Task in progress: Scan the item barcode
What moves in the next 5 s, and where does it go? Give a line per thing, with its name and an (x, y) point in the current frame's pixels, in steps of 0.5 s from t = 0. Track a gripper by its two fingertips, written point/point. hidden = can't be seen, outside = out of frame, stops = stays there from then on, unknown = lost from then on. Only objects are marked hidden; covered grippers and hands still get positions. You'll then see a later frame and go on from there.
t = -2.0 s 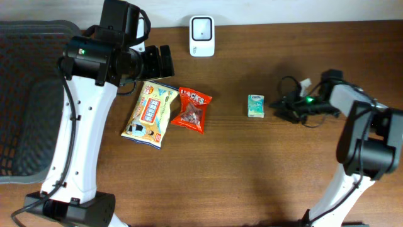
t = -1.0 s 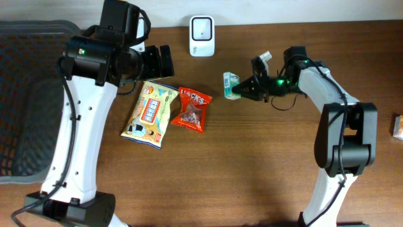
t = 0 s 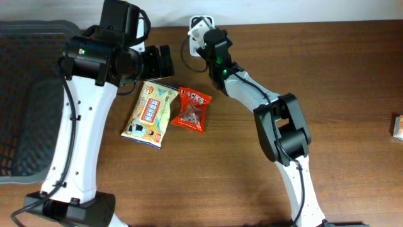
teal tissue pack: hidden (201, 25) (201, 25) (282, 62) (363, 99) (395, 114) stops
robot's right gripper: (210, 31)/(211, 30) (207, 26)/(207, 26) (207, 26)/(207, 26) (282, 22)/(282, 22) (395, 113)/outside (360, 62)/(388, 84) (240, 92)/(268, 96) (222, 99)/(249, 100) (222, 99)/(248, 100) (198, 95)/(218, 96) (195, 112)/(196, 112)

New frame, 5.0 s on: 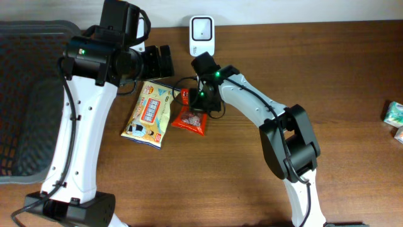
red candy bag: (192, 112) (235, 113) (233, 115) (230, 117) (231, 121) (231, 124) (228, 119) (222, 109) (238, 111) (250, 115) (255, 120)
robot's right gripper: (195, 112)/(196, 112) (236, 110)/(238, 110) (234, 117)/(235, 117) (229, 127)/(229, 127) (235, 114)/(240, 115) (227, 95)/(257, 93) (211, 128)/(236, 122) (225, 113)/(225, 113) (234, 104)/(234, 104) (286, 109)/(287, 109) (257, 117)/(257, 117)

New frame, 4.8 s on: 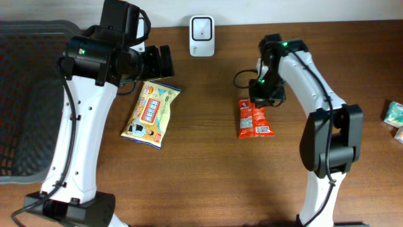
red candy bag: (254, 118) (256, 124) (258, 129) (257, 128) (255, 125) (272, 113) (280, 105) (272, 108) (259, 113) (251, 104) (242, 96)
robot's right gripper: (257, 107)/(257, 107) (266, 122)/(273, 122) (255, 124)/(260, 124) (252, 112)/(263, 113) (261, 111)/(289, 117) (261, 118)/(261, 118) (291, 94)/(292, 94) (254, 86)/(272, 85) (261, 117)/(261, 117) (260, 102)/(286, 102) (248, 107)/(249, 108)

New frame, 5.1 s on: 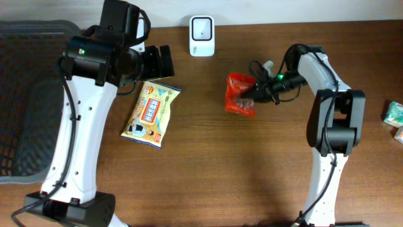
red candy bag: (241, 95) (260, 61) (279, 28) (344, 65) (385, 97) stops
yellow wipes packet: (150, 114) (150, 114) (150, 114) (150, 114) (150, 114) (150, 114) (156, 115) (165, 117) (181, 119) (207, 121) (233, 124)
robot's right gripper: (243, 97)/(243, 98) (211, 31)/(212, 32) (224, 20)/(225, 20) (390, 76)/(390, 77) (368, 67)/(379, 90) (216, 68)/(232, 77) (161, 100)/(177, 107) (166, 109)/(169, 110) (240, 115)/(240, 115) (288, 102)/(289, 102) (259, 109)/(284, 117)

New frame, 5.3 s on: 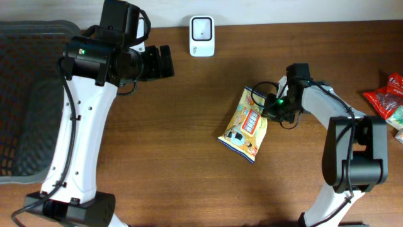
yellow wipes packet: (248, 125) (276, 113) (258, 118) (239, 122) (221, 127) (223, 127) (200, 110) (169, 91) (184, 106) (206, 128) (206, 128)
robot's left gripper: (137, 73)/(172, 65) (137, 73)/(172, 65) (137, 73)/(172, 65) (137, 73)/(172, 65) (160, 82)/(193, 78) (193, 130)/(218, 133) (201, 142)/(201, 142) (138, 95)/(138, 95) (182, 129)/(183, 129) (202, 121)/(228, 133) (207, 122)/(230, 130)
robot's right gripper: (264, 116)/(265, 116) (292, 86)/(292, 86) (250, 101)/(258, 101) (289, 100)/(313, 117) stops

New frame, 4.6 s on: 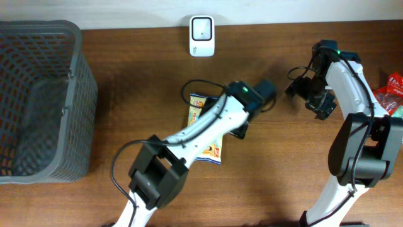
yellow wipes packet: (206, 128) (206, 128) (201, 127) (216, 123) (231, 119) (210, 119) stops
robot's left gripper: (204, 117)/(231, 129) (207, 124)/(226, 130) (200, 127)/(216, 137) (237, 127)/(237, 127) (227, 118)/(227, 118) (176, 88)/(199, 91) (142, 80)/(173, 78) (140, 81)/(171, 78) (131, 72)/(161, 67) (114, 74)/(144, 66) (114, 75)/(144, 68)
robot's right gripper: (292, 100)/(315, 117) (292, 100)/(315, 117) (292, 100)/(315, 117) (292, 100)/(315, 117) (292, 100)/(315, 117) (292, 100)/(315, 117) (292, 100)/(315, 117) (292, 100)/(315, 117) (285, 97)/(307, 115) (212, 132)/(237, 118) (212, 118)/(230, 122)

